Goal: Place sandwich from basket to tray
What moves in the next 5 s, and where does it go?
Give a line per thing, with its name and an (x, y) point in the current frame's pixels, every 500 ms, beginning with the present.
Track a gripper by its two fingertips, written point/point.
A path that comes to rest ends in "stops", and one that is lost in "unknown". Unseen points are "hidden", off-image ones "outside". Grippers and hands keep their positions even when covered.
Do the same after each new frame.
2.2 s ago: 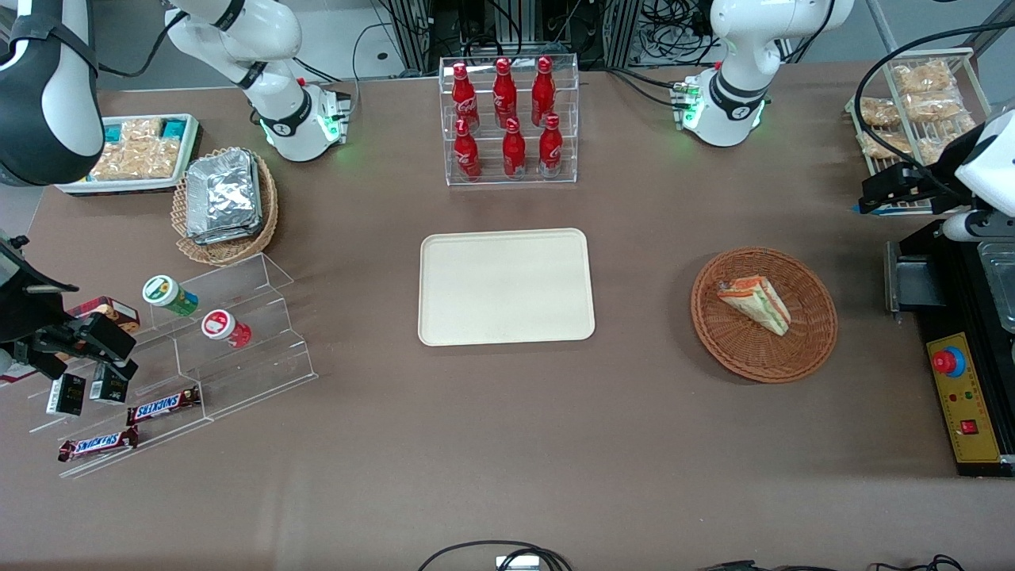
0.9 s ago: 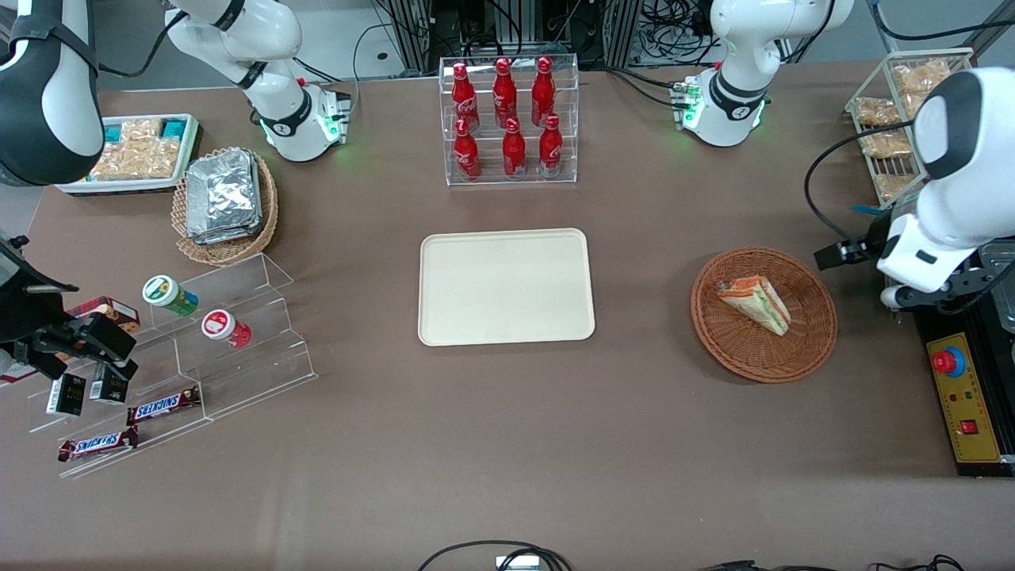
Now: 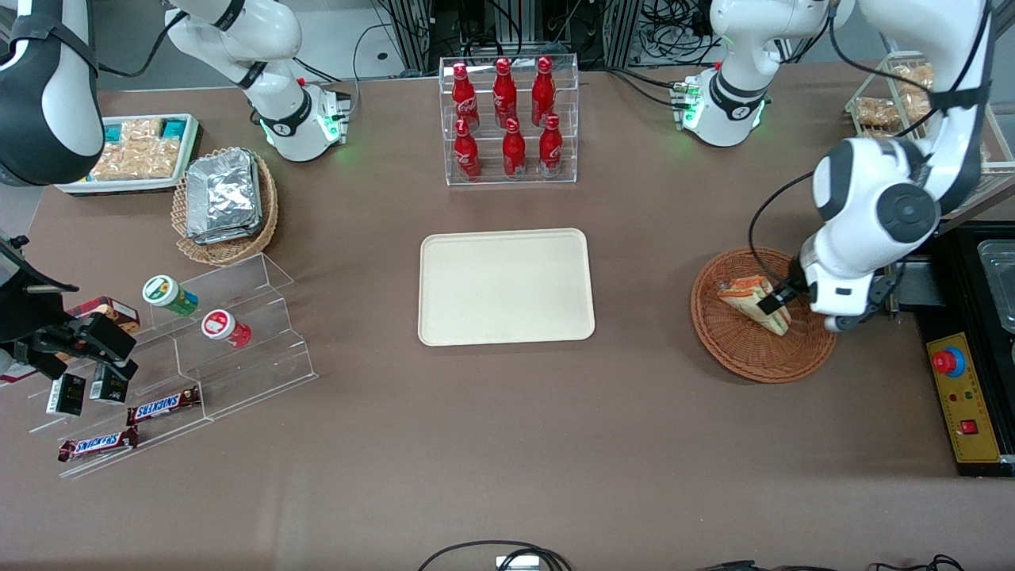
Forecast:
wrapped triangular sandwich: (756, 303) (756, 303) (756, 303) (757, 303) (763, 304) (787, 298) (757, 299) (691, 297) (638, 292) (591, 286) (576, 282)
gripper: (764, 307)/(797, 278) (743, 308)/(774, 279) (741, 303)/(771, 275) (746, 299)/(765, 281) (757, 297)/(765, 289) (783, 285)/(790, 281) (759, 279)/(767, 276) (690, 270)/(698, 270) (622, 250)/(630, 251) (587, 253)/(594, 254) (567, 260)/(574, 261)

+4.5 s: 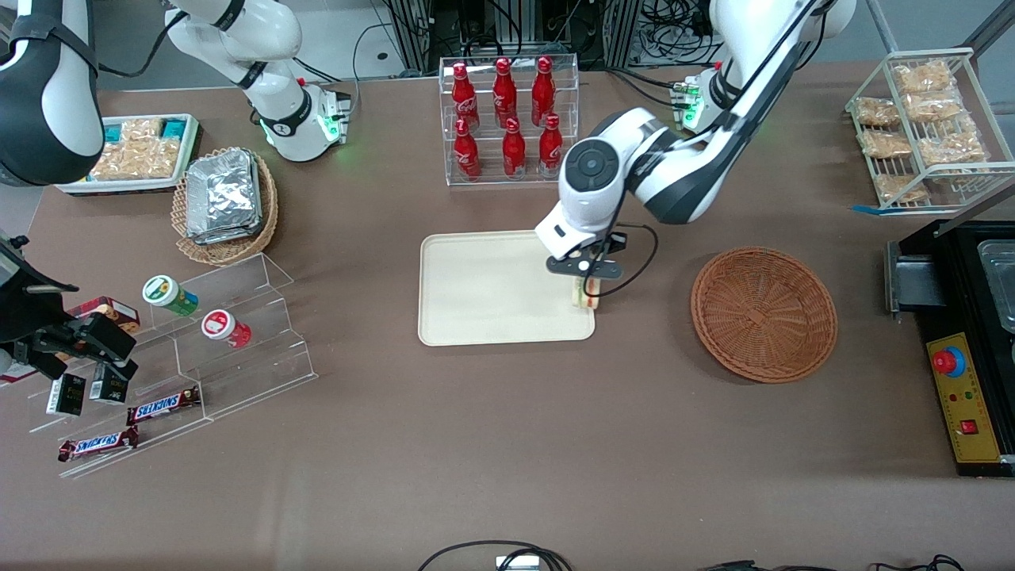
wrapped triangular sandwich: (587, 285) (575, 282) (562, 278) (550, 274) stops
gripper: (584, 253)/(591, 254) (566, 261)/(574, 261) (552, 259)/(559, 260) (547, 257)/(559, 258) (530, 263)/(569, 265) (563, 301)/(608, 291) (636, 326)/(683, 306) (701, 328)/(748, 301) (769, 307)/(824, 285) (863, 259)/(926, 243) (882, 211)/(950, 211)

